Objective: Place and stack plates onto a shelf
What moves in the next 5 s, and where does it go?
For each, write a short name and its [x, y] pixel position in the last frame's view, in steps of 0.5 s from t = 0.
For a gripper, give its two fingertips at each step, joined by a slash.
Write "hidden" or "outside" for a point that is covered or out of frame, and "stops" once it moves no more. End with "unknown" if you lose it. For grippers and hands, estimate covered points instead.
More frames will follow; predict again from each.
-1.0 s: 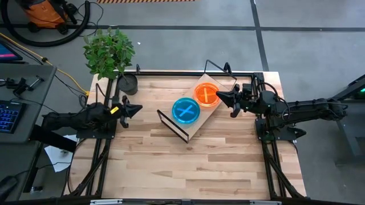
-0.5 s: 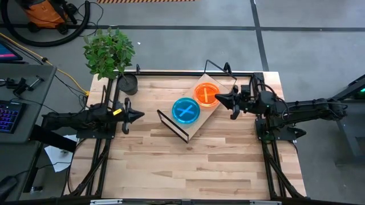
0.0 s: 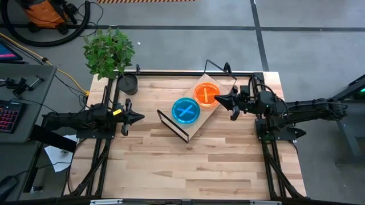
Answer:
robot's right gripper: [215, 97]/[215, 97] [216, 106]/[216, 106] [228, 107]/[228, 107] [234, 111]/[234, 111] [236, 113]/[236, 113] [237, 114]/[237, 114] [231, 119]/[231, 119] stops

